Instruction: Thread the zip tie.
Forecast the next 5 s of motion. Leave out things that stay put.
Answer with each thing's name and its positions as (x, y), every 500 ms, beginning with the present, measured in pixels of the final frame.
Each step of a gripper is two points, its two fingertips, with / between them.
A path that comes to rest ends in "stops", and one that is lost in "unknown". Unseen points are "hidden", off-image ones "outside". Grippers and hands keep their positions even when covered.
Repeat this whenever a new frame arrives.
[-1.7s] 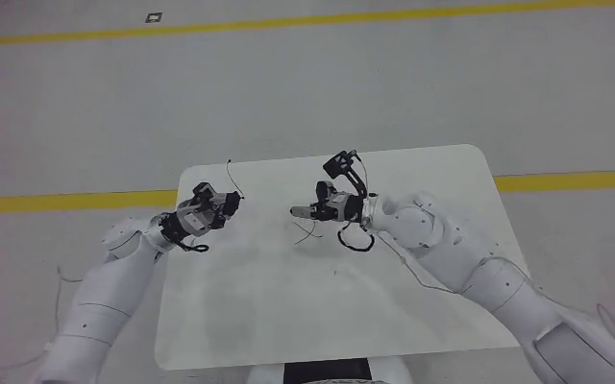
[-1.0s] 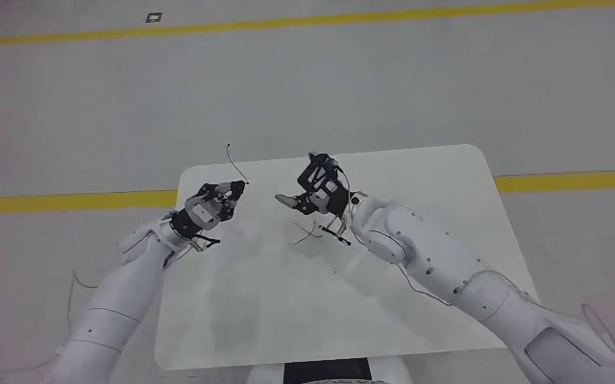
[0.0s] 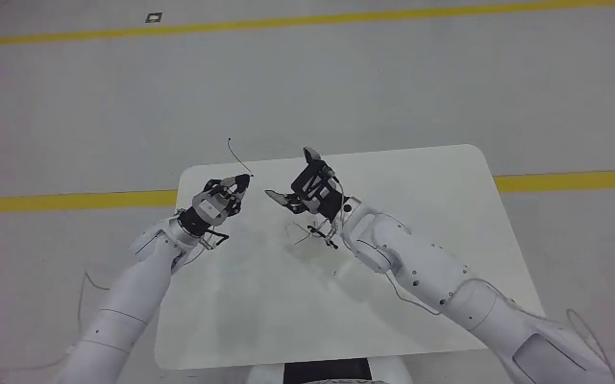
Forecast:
black zip tie: (236, 158) (236, 158) (236, 158) (236, 158) (236, 158) (229, 170) (236, 157) (235, 158) stops
robot's right gripper: (265, 196)/(307, 150) (260, 191)/(291, 157) (258, 184)/(271, 169) (252, 182)/(260, 172) (252, 182)/(259, 173) (254, 177)/(256, 174) (259, 175)/(259, 174) (252, 186)/(264, 172) (252, 182)/(258, 174) (250, 181)/(258, 172) (254, 176)/(254, 175)

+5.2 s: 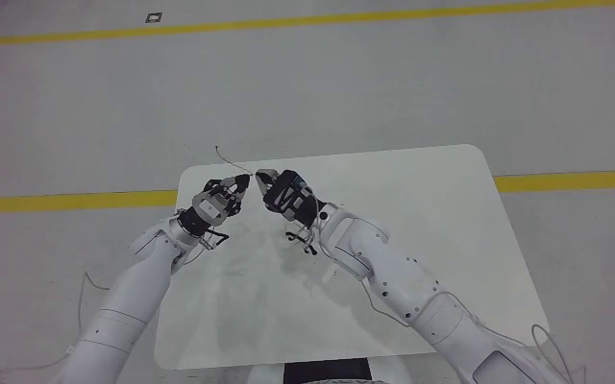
black zip tie: (231, 162) (232, 161) (233, 160) (233, 160) (233, 159) (233, 159) (233, 159) (233, 160) (237, 161) (247, 166) (256, 170)
robot's left gripper: (250, 177)/(250, 176) (250, 177)/(250, 176) (250, 177)/(250, 176) (250, 177)/(250, 176) (250, 177)/(250, 176) (250, 177)/(250, 176) (250, 177)/(250, 176) (250, 177)/(250, 176) (250, 177)/(250, 176) (258, 184)/(258, 184) (265, 186)/(265, 185)
robot's right gripper: (255, 175)/(256, 175) (254, 178)/(258, 174) (253, 179)/(256, 175) (252, 180)/(255, 175) (253, 177)/(255, 175) (254, 175)/(254, 175) (256, 176)/(256, 176) (258, 180)/(264, 172) (263, 188)/(298, 148) (270, 191)/(312, 142) (257, 202)/(296, 152)

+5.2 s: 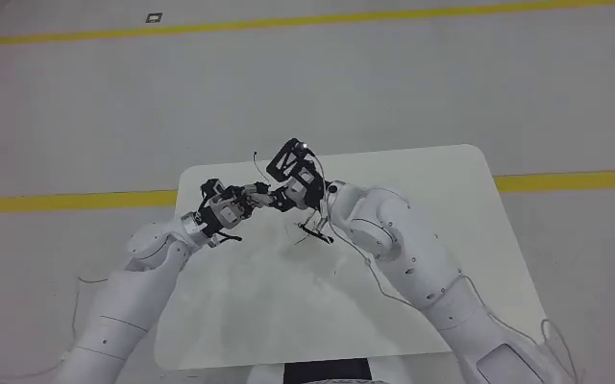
robot's right gripper: (250, 201)/(289, 152) (250, 185)/(266, 166) (250, 182)/(262, 167) (255, 174)/(256, 173) (256, 174)/(259, 171) (248, 185)/(266, 163) (252, 179)/(264, 166) (260, 173)/(260, 172) (256, 179)/(269, 165) (258, 181)/(270, 168) (255, 178)/(264, 168)

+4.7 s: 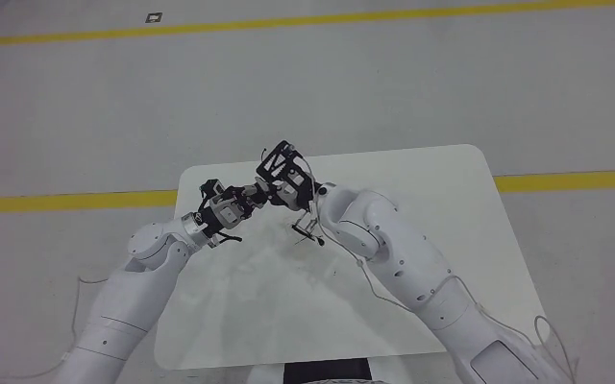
black zip tie: (265, 170) (261, 171) (263, 171) (262, 172) (265, 172) (267, 172) (259, 163) (246, 157) stops
robot's left gripper: (268, 186)/(267, 186) (268, 186)/(267, 186) (268, 186)/(267, 186) (268, 186)/(267, 186) (268, 186)/(267, 186) (268, 186)/(267, 186) (261, 179)/(261, 179) (253, 173)/(253, 172) stops
robot's right gripper: (255, 181)/(267, 168) (259, 173)/(262, 170) (264, 172)/(265, 171) (262, 176)/(262, 175) (263, 180)/(264, 179) (259, 194)/(292, 161) (270, 193)/(315, 150) (279, 193)/(324, 145) (267, 193)/(314, 144) (261, 197)/(307, 148) (258, 189)/(284, 160)

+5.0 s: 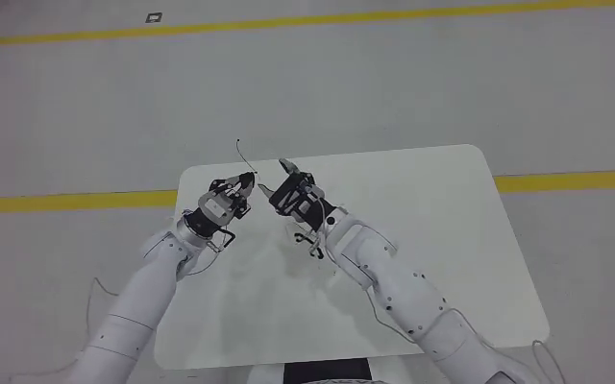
black zip tie: (244, 158) (244, 158) (241, 163) (240, 167) (251, 167) (266, 175) (271, 181) stops
robot's right gripper: (258, 189)/(284, 160) (253, 186)/(275, 162) (257, 177)/(266, 168) (263, 174)/(263, 174) (270, 176)/(271, 176) (289, 174)/(289, 174) (299, 174)/(299, 174) (280, 212)/(306, 177) (264, 218)/(299, 164) (264, 192)/(277, 173) (267, 186)/(272, 178)

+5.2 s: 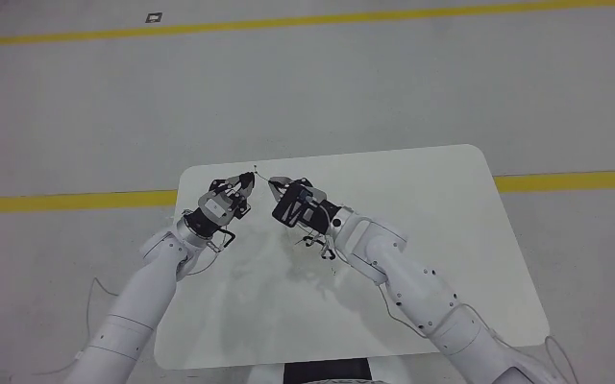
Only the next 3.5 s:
black zip tie: (271, 180) (275, 180) (276, 178) (275, 180) (278, 187) (287, 216) (291, 222) (292, 223)
robot's left gripper: (254, 174)/(254, 173) (254, 174)/(254, 173) (254, 174)/(254, 173) (254, 174)/(254, 173) (256, 175)/(256, 175) (265, 209)/(265, 208) (271, 212)/(271, 212) (271, 212)/(271, 212)
robot's right gripper: (269, 183)/(269, 182) (277, 182)/(277, 182) (287, 181)/(287, 181) (334, 171)/(334, 171) (324, 187)/(363, 157) (350, 178)/(406, 148) stops

